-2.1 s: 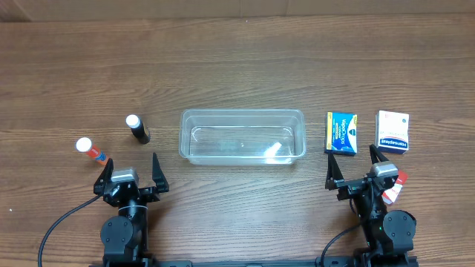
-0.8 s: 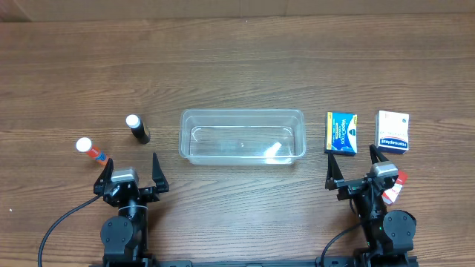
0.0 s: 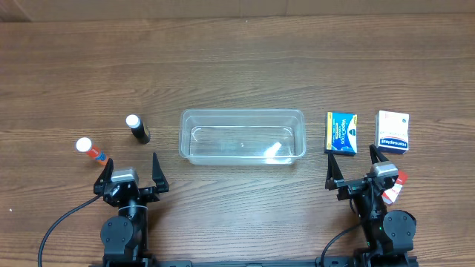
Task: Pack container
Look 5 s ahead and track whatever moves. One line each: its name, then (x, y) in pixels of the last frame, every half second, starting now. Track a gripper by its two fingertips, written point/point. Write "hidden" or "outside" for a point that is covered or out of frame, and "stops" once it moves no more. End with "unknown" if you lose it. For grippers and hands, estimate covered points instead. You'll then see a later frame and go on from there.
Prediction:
dark bottle with white cap: (138, 130) (138, 130) (138, 130) hidden hidden (138, 130) (138, 130) (138, 127) (152, 119) (192, 112) (200, 128)
robot's left gripper: (113, 160)/(154, 155) (113, 160)/(154, 155) (110, 159)/(152, 154) (101, 136)/(147, 131) (117, 139)/(160, 135) (108, 128)/(146, 120) (124, 128)/(148, 122) (132, 125)/(140, 123) (141, 106)/(149, 104) (190, 110)/(199, 110) (196, 122)/(205, 122)
robot's right gripper: (331, 155)/(370, 148) (331, 155)/(370, 148) (332, 155)/(369, 152) (339, 120)/(380, 121) (330, 119)/(369, 120) stops

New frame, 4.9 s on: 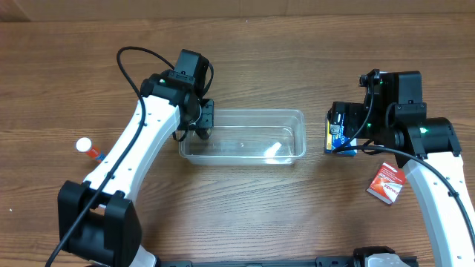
dark bottle with white cap: (200, 127) (200, 131) (195, 131) (192, 131) (191, 131) (191, 131) (191, 131) (191, 131) (191, 131) (191, 131) hidden
orange tube with white cap: (93, 151) (93, 151) (93, 151) (93, 151) (93, 151) (93, 151) (93, 151) (99, 149) (105, 150) (151, 112) (178, 137)
robot's left gripper: (195, 123)/(203, 122) (196, 126)/(204, 126) (183, 126)/(208, 127) (178, 113)/(212, 114) (83, 102)/(127, 82) (46, 149)/(79, 118) (78, 156)/(102, 135) (94, 150)/(103, 143) (99, 149)/(106, 143) (146, 122)/(155, 120) (178, 140)/(187, 139)

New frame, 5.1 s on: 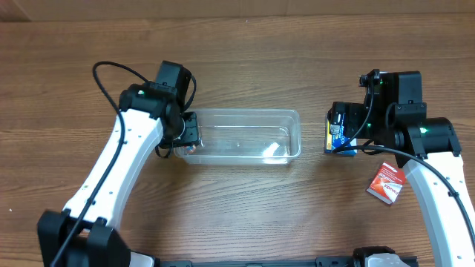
blue and yellow VapoDrops box: (341, 133) (341, 133) (341, 133) (341, 133) (341, 133) (341, 133) (341, 133) (342, 133) (339, 110) (286, 112) (272, 122)
robot's left gripper: (179, 142)/(188, 141) (182, 142)/(193, 140) (178, 141)/(198, 138) (156, 109)/(196, 103) (91, 97)/(134, 78) (75, 110)/(114, 87) stops
robot's right gripper: (330, 119)/(369, 120) (330, 119)/(369, 120) (330, 119)/(369, 120) (330, 120)/(369, 121) (357, 95)/(400, 102) (334, 121)/(370, 125) (326, 133)/(359, 137) (330, 136)/(354, 139) (329, 121)/(354, 122) (268, 115)/(295, 110) (257, 134)/(283, 133)

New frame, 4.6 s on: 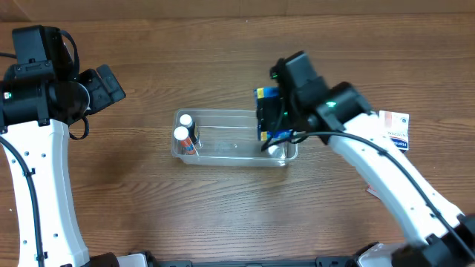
blue and yellow VapoDrops box: (273, 113) (272, 124) (271, 133) (273, 136) stops
robot's right gripper: (261, 120)/(288, 116) (257, 134)/(282, 133) (259, 135)/(286, 134) (261, 141)/(288, 139) (260, 136)/(289, 133) (261, 138)/(292, 135) (286, 100)/(327, 100) (388, 99)/(430, 106) (379, 121)/(415, 126) (375, 129)/(409, 134) (377, 135)/(402, 139)

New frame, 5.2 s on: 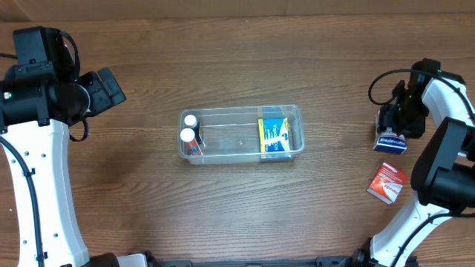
white Hansaplast box: (390, 132) (380, 112) (307, 98) (252, 119) (242, 129) (240, 136) stops
robot's right gripper: (380, 135)/(399, 138) (368, 115)/(390, 117) (290, 102)/(312, 100) (235, 124)/(256, 122) (235, 140)/(255, 137) (239, 138)/(269, 135) (356, 87)/(395, 110) (399, 138)/(428, 171) (387, 167)/(415, 194) (378, 172)/(405, 197) (377, 177)/(401, 199)

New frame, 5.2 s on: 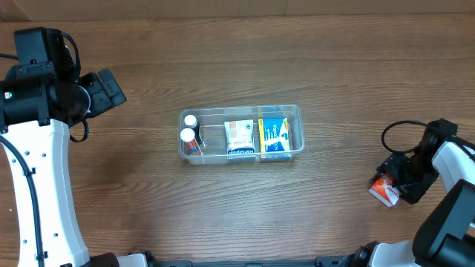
red Panadol box: (389, 186) (393, 166) (385, 147) (327, 139) (270, 130) (275, 135) (284, 136) (275, 133) stops
robot's left gripper: (76, 115)/(117, 93) (76, 115)/(117, 93) (77, 115)/(117, 93) (77, 115)/(117, 93) (77, 116)/(117, 94) (77, 116)/(117, 94) (77, 116)/(117, 94) (77, 116)/(117, 94) (77, 116)/(118, 94) (116, 83)/(159, 78) (110, 96)/(153, 91)
robot's right gripper: (379, 180)/(399, 197) (379, 180)/(396, 196) (378, 126)/(399, 138) (267, 111)/(291, 109) (260, 132)/(281, 130) (267, 138)/(288, 137) (273, 141)/(295, 139) (264, 96)/(303, 96) (278, 93)/(319, 94) (337, 52)/(377, 63) (356, 57)/(399, 71)

